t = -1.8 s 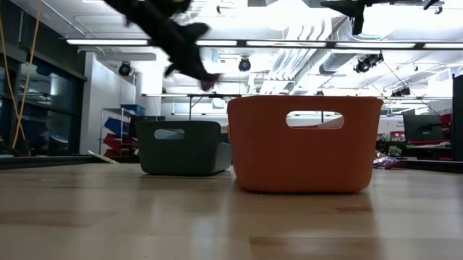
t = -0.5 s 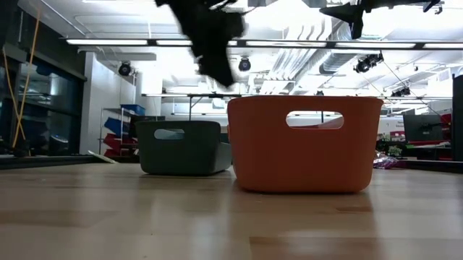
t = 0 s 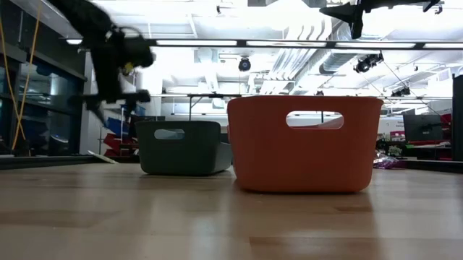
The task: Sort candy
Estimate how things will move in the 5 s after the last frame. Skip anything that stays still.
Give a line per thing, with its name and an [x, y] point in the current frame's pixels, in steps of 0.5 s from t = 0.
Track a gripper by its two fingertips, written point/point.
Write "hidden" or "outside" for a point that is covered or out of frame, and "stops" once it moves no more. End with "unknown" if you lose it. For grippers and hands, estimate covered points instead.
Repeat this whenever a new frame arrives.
robot's left gripper: [109, 127]/[126, 126] [100, 149]/[114, 144] [100, 154]/[110, 148] [102, 151]/[113, 146] [126, 142]/[138, 137] [109, 130]/[123, 132] [102, 141]/[115, 142] [112, 148]/[125, 148] [87, 163]/[101, 163] [92, 153]/[102, 154] [114, 146]/[115, 146]
robot's right gripper: outside/[319, 11] outside/[319, 8] outside/[320, 11] [319, 9]/[320, 22] [319, 11]/[321, 23] [319, 11]/[321, 24] [319, 10]/[321, 24] [319, 11]/[321, 24] [320, 15]/[322, 28] [312, 34]/[316, 46] [304, 33]/[307, 46]

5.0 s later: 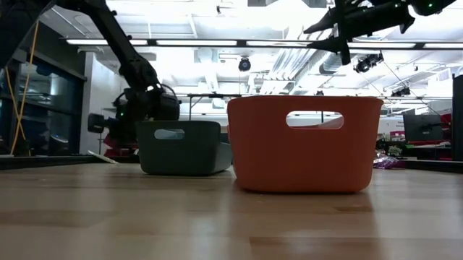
white and green wrapped candy: [103, 157] [103, 157] [104, 158] [109, 159] [122, 160] [108, 162] [105, 163] [105, 163] [105, 163] [129, 140] [168, 102]
robot's left gripper: [114, 146]/[115, 146] [106, 150]/[106, 150] [103, 154]/[103, 154] [110, 162]/[110, 162] [122, 164]/[122, 164] [110, 165]/[110, 165] [120, 151]/[120, 151] [113, 118]/[112, 118] [115, 153]/[99, 156] [100, 175]/[92, 177] [129, 106]/[129, 106]
robot's right gripper: [304, 33]/[307, 46] [308, 45]/[308, 45] [307, 45]/[308, 45] [307, 43]/[307, 43] [306, 39]/[306, 39] [306, 31]/[306, 31] [310, 12]/[310, 12] outside outside outside outside

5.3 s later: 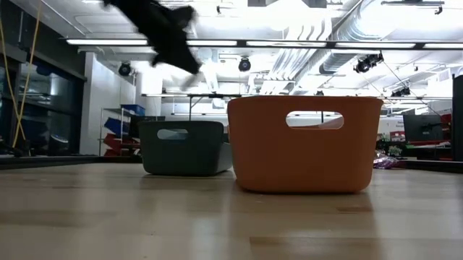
shiny purple wrapped candy: [387, 162] [387, 162] [387, 162] [387, 162] [387, 162] [387, 162] [387, 162] [387, 162] [356, 124] [325, 85] hidden
robot's left gripper: [198, 73]/[198, 73] [319, 76]/[319, 76] [325, 100]/[335, 96] [251, 72]/[259, 64] [201, 37]/[206, 24] outside outside outside outside [184, 42]/[192, 32] [196, 50]/[202, 38]
robot's right gripper: outside outside outside [332, 69]/[345, 75] [377, 119]/[377, 118] [372, 154]/[372, 154] [344, 137]/[344, 137] [371, 150]/[384, 148] [376, 168]/[388, 167] [313, 98]/[314, 99] [296, 74]/[298, 84]

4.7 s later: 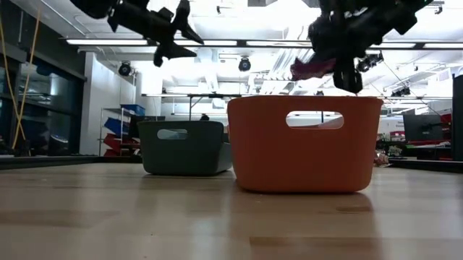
robot's left gripper: [196, 55]/[203, 44] [193, 43]/[198, 31] [224, 45]/[223, 28] [222, 9]/outside [203, 29]/[208, 11] [193, 7]/outside [188, 27]/[194, 14] [180, 17]/[184, 5] [181, 26]/[183, 13] [181, 26]/[184, 12] outside
robot's right gripper: [307, 74]/[307, 74] [279, 64]/[285, 86] [357, 54]/[363, 60] outside outside outside [295, 81]/[297, 84] [348, 37]/[359, 62] outside outside outside

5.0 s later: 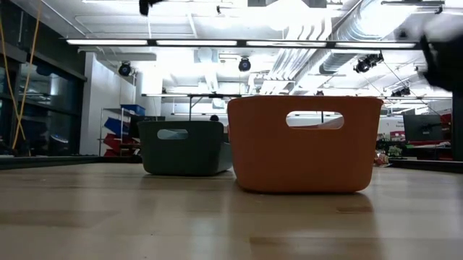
robot's left gripper: outside [182, 17]/[184, 4] [185, 17]/outside [179, 18]/[178, 2] [179, 19]/[178, 2] [179, 19]/[178, 2] [179, 19]/[178, 1] [179, 20]/[179, 2] outside [196, 19]/outside [207, 8]/outside
robot's right gripper: outside [321, 67]/[321, 67] [293, 111]/[302, 113] [389, 76]/[404, 84] outside outside outside outside [413, 138]/[414, 139] [304, 102]/[304, 102] [290, 97]/[300, 105]

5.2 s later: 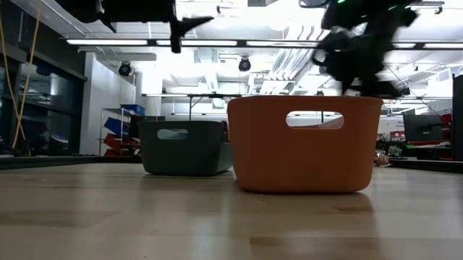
silvery green wrapped candy: hidden hidden hidden hidden hidden [460, 180] [458, 179] [454, 178] [449, 175] hidden hidden
robot's left gripper: [214, 17]/outside [223, 34]/[223, 14] [222, 30]/[222, 10] [222, 30]/[222, 10] [220, 33]/[221, 14] [221, 30]/[220, 11] [220, 28]/[219, 8] [220, 28]/[219, 7] [219, 20]/outside outside [214, 1]/outside
robot's right gripper: [342, 107]/[354, 116] outside outside outside outside outside outside outside outside [322, 101]/[323, 102] [295, 117]/[308, 122]

